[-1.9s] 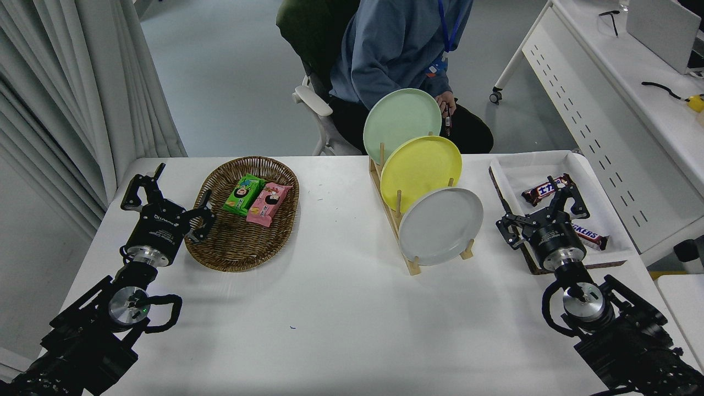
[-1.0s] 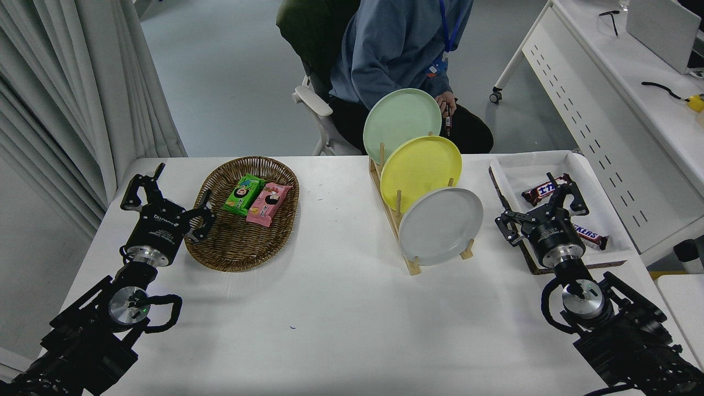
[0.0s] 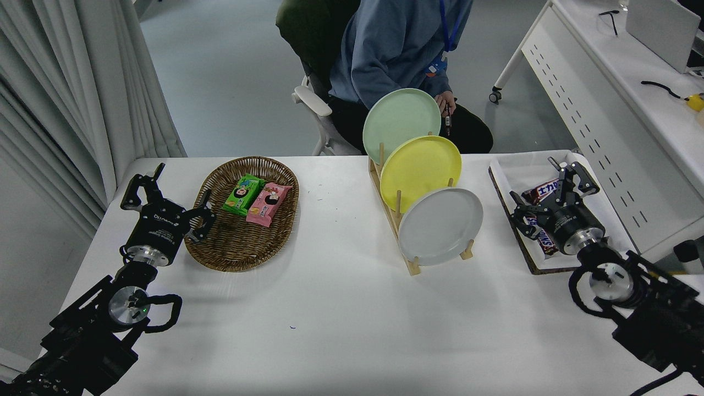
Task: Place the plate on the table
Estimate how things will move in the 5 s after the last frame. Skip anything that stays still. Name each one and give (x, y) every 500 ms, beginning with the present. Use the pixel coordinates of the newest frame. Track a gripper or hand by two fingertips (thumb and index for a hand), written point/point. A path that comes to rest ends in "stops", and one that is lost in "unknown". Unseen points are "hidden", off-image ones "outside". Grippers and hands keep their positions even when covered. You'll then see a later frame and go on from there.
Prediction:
human hand: (443, 109)/(450, 113) (439, 100)/(446, 105) (440, 102)/(446, 106) (431, 95)/(436, 98) (436, 98)/(441, 102) stops
robot's right gripper: (556, 161)/(519, 191) (527, 154)/(510, 197) (501, 178)/(496, 225) (483, 176)/(477, 224) (475, 165)/(469, 211) (457, 161)/(451, 206) (451, 160)/(446, 190) (448, 172)/(444, 196) (444, 177)/(442, 198) (447, 177)/(445, 195) (450, 173)/(448, 189)

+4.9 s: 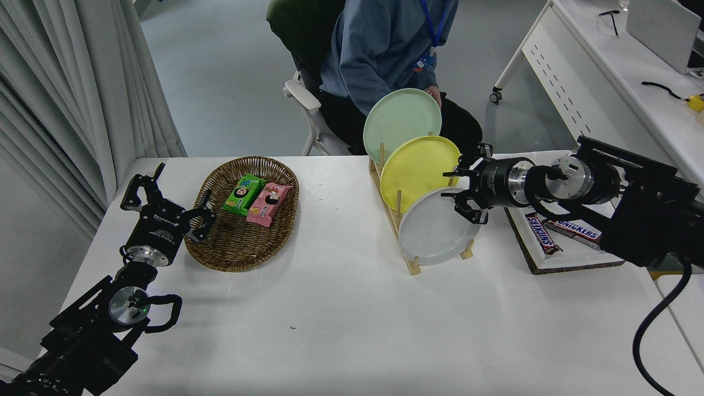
gray plate: (441, 225) (441, 225) (441, 225) (441, 214) (441, 199) (429, 180) (385, 199) (344, 257) (330, 301) (342, 315) (350, 329)
robot's right gripper: (449, 173)/(447, 190) (450, 175)/(448, 188) (449, 180)/(448, 186) (447, 183)/(447, 184) (455, 153)/(455, 153) (449, 127)/(449, 127) (404, 148)/(404, 148) (365, 208)/(365, 208) (352, 258)/(352, 258) (379, 279)/(379, 279) (386, 301)/(386, 301)

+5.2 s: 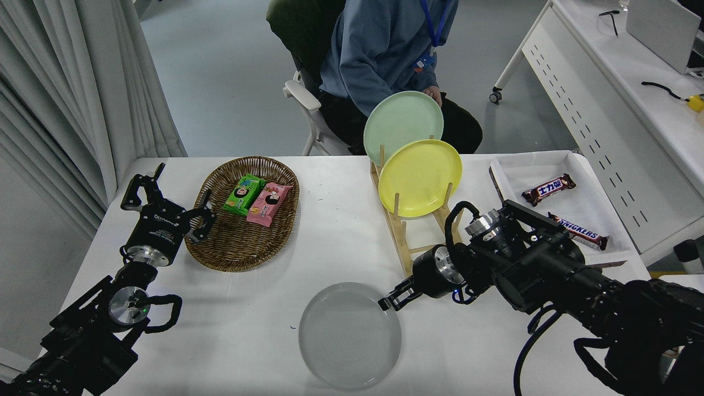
robot's right gripper: (387, 308)/(387, 308) (390, 312)/(390, 312) (397, 312)/(397, 312) (397, 310)/(397, 310) (412, 296)/(384, 313) (396, 281)/(370, 301) (349, 279)/(329, 311) (335, 204)/(335, 252) (340, 100)/(331, 151) (433, 41)/(400, 85) (504, 88)/(465, 123)

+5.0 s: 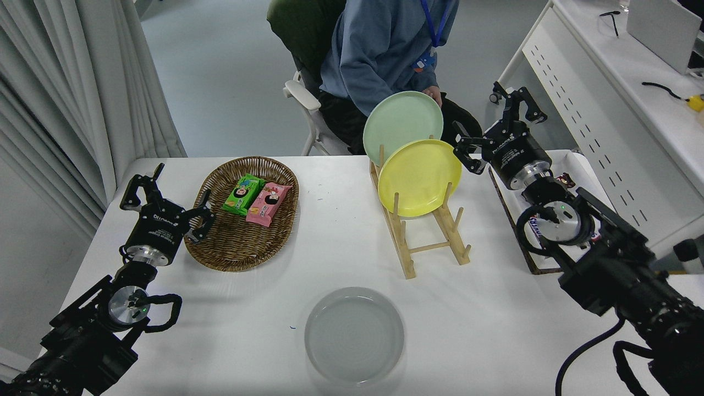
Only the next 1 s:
robot's right gripper: (503, 87)/(464, 122) (533, 132)/(491, 158) (553, 155)/(507, 173)

